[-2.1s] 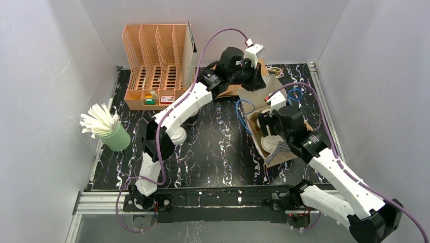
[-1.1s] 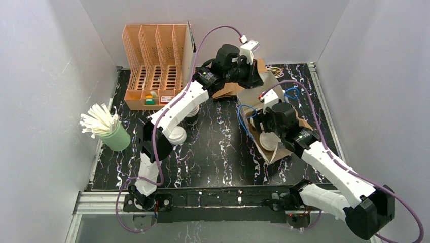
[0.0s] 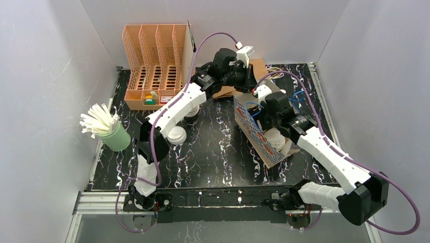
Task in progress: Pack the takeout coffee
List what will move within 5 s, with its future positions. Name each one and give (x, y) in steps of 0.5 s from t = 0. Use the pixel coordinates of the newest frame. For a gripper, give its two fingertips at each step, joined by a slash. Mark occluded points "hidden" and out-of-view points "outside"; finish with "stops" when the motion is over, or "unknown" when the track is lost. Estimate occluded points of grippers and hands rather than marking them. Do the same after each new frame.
blue checkered paper bag: (267, 124) (269, 134) (269, 134) (268, 133) (268, 131) (268, 130) (268, 130) (267, 129) (265, 128) (255, 123) (245, 117)
white-lidded coffee cup: (274, 139) (276, 151) (279, 148) (280, 144) (280, 142) (280, 140) (280, 140) (279, 141) (278, 141) hidden hidden
robot's left gripper: (260, 89)/(261, 89) (259, 96)/(260, 96) (257, 99)/(257, 99) (254, 96)/(255, 96) (251, 94)/(252, 94) (251, 94)/(252, 94) (250, 94)/(251, 94) (250, 96)/(251, 96) (250, 93)/(250, 93) (245, 88)/(246, 88) (221, 92)/(222, 92)
robot's right gripper: (252, 124)/(267, 116) (254, 134)/(268, 126) (253, 136)/(266, 128) (251, 134)/(264, 126) (248, 131)/(261, 124) (246, 131)/(260, 124) (247, 130)/(260, 123) (246, 125)/(262, 116) (250, 120)/(268, 110) (253, 123)/(271, 114) (248, 105)/(267, 97)

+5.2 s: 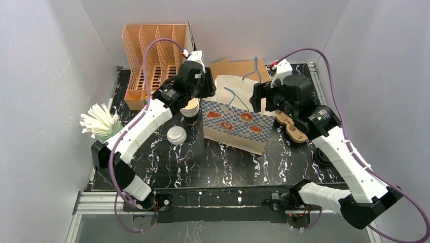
robot's left gripper: (207, 88)/(215, 88) (156, 86)/(176, 80) (128, 100)/(148, 92) (106, 97)/(117, 90) (102, 103)/(110, 96) (97, 106)/(103, 100) (101, 109)/(102, 107) (99, 108)/(100, 108) (98, 111)/(105, 103) (103, 108)/(104, 107) (94, 96)/(95, 96)
robot's right gripper: (251, 99)/(270, 93) (255, 90)/(276, 86) (250, 98)/(268, 95) (243, 102)/(260, 99) (241, 101)/(258, 98) (239, 99)/(256, 96) (236, 100)/(252, 96) (234, 99)/(250, 95) (234, 98)/(250, 94) (233, 94)/(250, 91) (232, 92)/(249, 88)

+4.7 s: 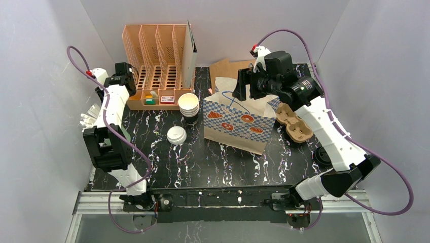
white wrapped straw: (103, 121) hidden (143, 48) (223, 71) (228, 97) (226, 103) stops
robot's left gripper: (102, 108)/(102, 108) (86, 75)/(87, 74) (125, 17)/(125, 16) (209, 54)/(209, 54) (200, 72)/(216, 59) (127, 89)/(143, 81) (98, 107)/(107, 101) (96, 107)/(101, 103) (95, 108)/(98, 104) (94, 109)/(95, 108) (93, 106)/(93, 105)
robot's right gripper: (233, 94)/(250, 90) (232, 92)/(248, 88) (248, 78)/(267, 76) (263, 68)/(285, 68) (263, 67)/(286, 66) (257, 71)/(278, 69) (247, 74)/(268, 72) (245, 76)/(265, 74) stops

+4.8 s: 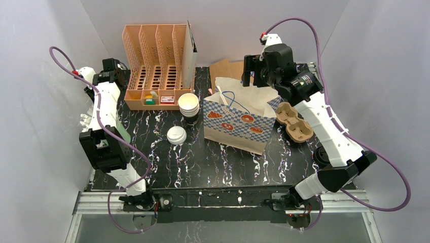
white wrapped straw: (105, 120) hidden hidden (141, 60) (196, 62) (218, 80) (240, 98) (238, 100) stops
robot's left gripper: (94, 108)/(95, 107) (87, 98)/(88, 97) (76, 71)/(76, 70) (109, 38)/(110, 37) (186, 37)/(186, 37) (214, 53)/(214, 52) (234, 78)/(244, 75) (189, 74)/(212, 71) (158, 86)/(180, 80) (198, 84)/(205, 86) (214, 88)/(216, 88)
robot's right gripper: (243, 77)/(262, 75) (241, 77)/(261, 75) (240, 79)/(259, 77) (243, 75)/(263, 73) (251, 73)/(272, 70) (257, 70)/(278, 67) (265, 69)/(288, 68) (275, 83)/(299, 86) (289, 78)/(308, 85) (247, 89)/(254, 85) (230, 96)/(236, 91)

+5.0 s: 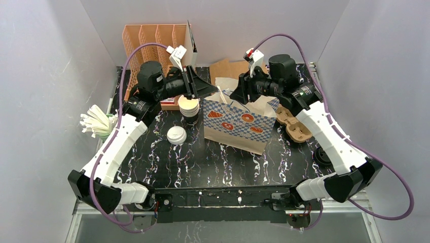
white wrapped straw: (237, 101) (237, 101) (237, 101) (237, 101) (237, 103) (237, 103) (237, 103) (236, 103) (191, 64) (199, 57) (239, 75)
robot's left gripper: (214, 88)/(217, 88) (215, 87)/(217, 87) (215, 89)/(219, 88) (223, 95)/(226, 95) (222, 99)/(224, 98) (220, 100)/(226, 99) (227, 100)/(230, 99) (226, 92)/(226, 93) (178, 66)/(179, 66) (185, 44)/(186, 44) (226, 59)/(227, 59)
robot's right gripper: (230, 95)/(236, 90) (228, 90)/(235, 84) (230, 86)/(238, 80) (231, 97)/(237, 92) (229, 104)/(234, 98) (230, 101)/(236, 96) (231, 99)/(236, 95) (235, 96)/(240, 93) (243, 86)/(249, 83) (256, 79)/(263, 78) (284, 72)/(292, 71)

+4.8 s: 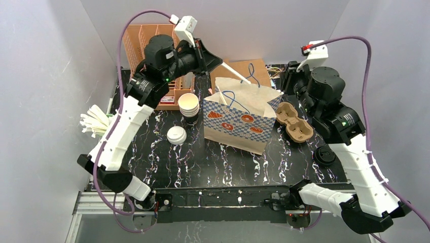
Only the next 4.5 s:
white wrapped straw: (235, 72) (247, 80) (250, 83) (246, 94) hidden hidden hidden hidden hidden hidden
robot's left gripper: (222, 59)/(223, 60) (238, 61)/(238, 61) (233, 68)/(234, 68) (239, 73)/(239, 73) (216, 75)/(231, 76) (158, 86)/(180, 80) (149, 117)/(167, 109) (143, 123)/(162, 118) (144, 127)/(163, 123) (147, 124)/(166, 122)
robot's right gripper: (281, 72)/(289, 71) (285, 71)/(293, 71) (285, 72)/(293, 72) (284, 73)/(292, 72) (278, 78)/(295, 78) (299, 88)/(313, 95) (297, 104)/(315, 114) (283, 117)/(301, 120) (278, 119)/(295, 119) (278, 117)/(296, 118)

